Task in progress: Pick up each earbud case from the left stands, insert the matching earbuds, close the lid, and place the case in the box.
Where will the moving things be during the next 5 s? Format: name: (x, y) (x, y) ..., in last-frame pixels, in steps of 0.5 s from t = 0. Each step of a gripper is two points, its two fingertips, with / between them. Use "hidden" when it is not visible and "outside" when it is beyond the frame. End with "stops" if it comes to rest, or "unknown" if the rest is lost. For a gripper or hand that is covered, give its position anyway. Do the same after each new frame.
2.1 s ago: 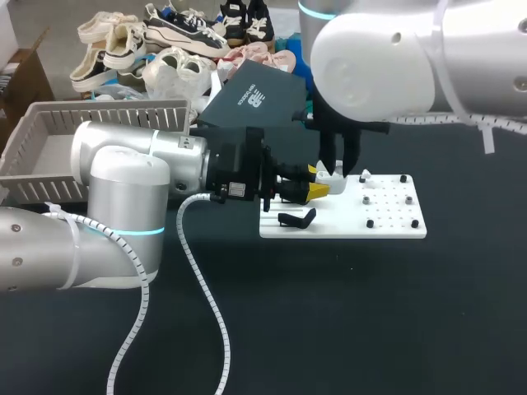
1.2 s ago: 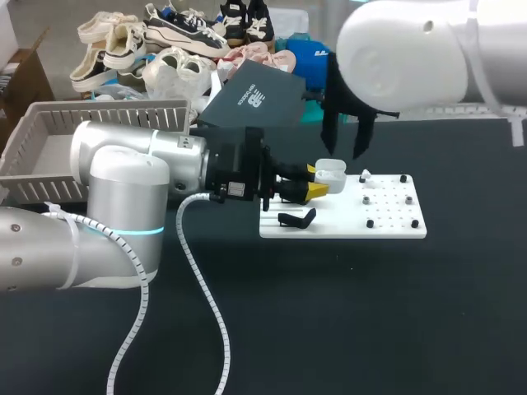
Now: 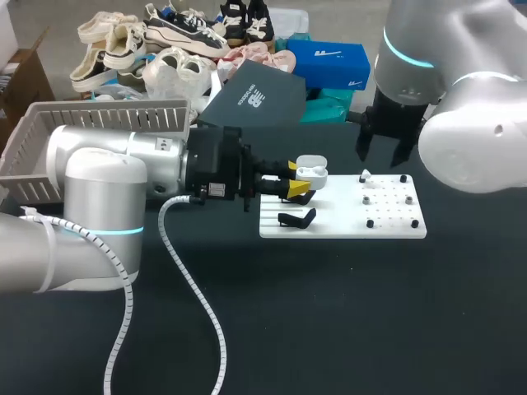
white earbud: (366, 174) (366, 174) (366, 174) (366, 174) (366, 174) (366, 175) (365, 175) (366, 172) (372, 160) (380, 142) (367, 140)
robot's right gripper: (368, 159)/(392, 164) (362, 162)/(396, 172) (362, 168)/(382, 176) (361, 172)/(378, 179) (362, 173)/(375, 179) (365, 175)/(373, 179) (363, 176)/(372, 180) (364, 175)/(370, 178) (371, 161)/(378, 164) (384, 142)/(391, 145) (367, 134)/(376, 136)

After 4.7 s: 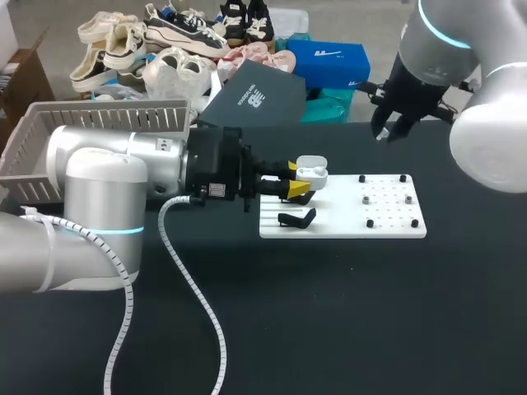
white earbud: (383, 134) (357, 144) (331, 153) (317, 156) (313, 160) (310, 162) (307, 162) (308, 162) (307, 163) stops
robot's right gripper: (381, 136)/(389, 139) (358, 145)/(368, 147) (329, 154)/(338, 155) (313, 158)/(322, 158) (308, 164)/(316, 163) (308, 163)/(316, 162) (305, 163)/(313, 163) (305, 164)/(313, 163) (304, 164)/(313, 164) (303, 167)/(312, 167) (301, 169)/(315, 169)

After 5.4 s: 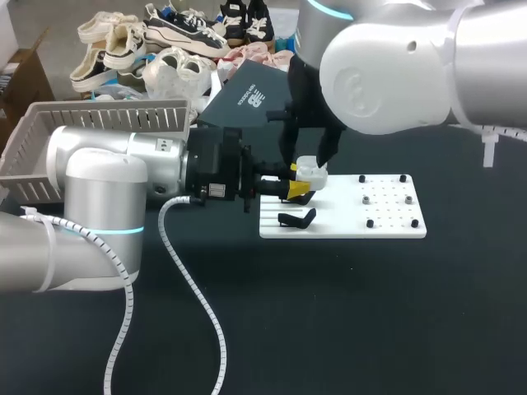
white earbud case: (312, 174) (312, 174) (312, 174) (312, 174) (310, 175) (295, 164) (255, 143) (212, 138) (167, 139) (145, 142) (153, 146)
robot's left gripper: (308, 176)/(309, 186) (308, 176)/(309, 186) (308, 176)/(309, 186) (308, 176)/(309, 187) (308, 176)/(309, 186) (289, 159)/(291, 169) (247, 143)/(252, 152) (203, 140)/(212, 146) (157, 143)/(169, 147) (135, 146)/(148, 150) (137, 142)/(148, 146)
robot's right gripper: (293, 165)/(318, 164) (305, 139)/(359, 145) (320, 148)/(371, 155) (320, 156)/(373, 160) (322, 157)/(376, 162) (340, 140)/(395, 144) (363, 143)/(416, 146) stops

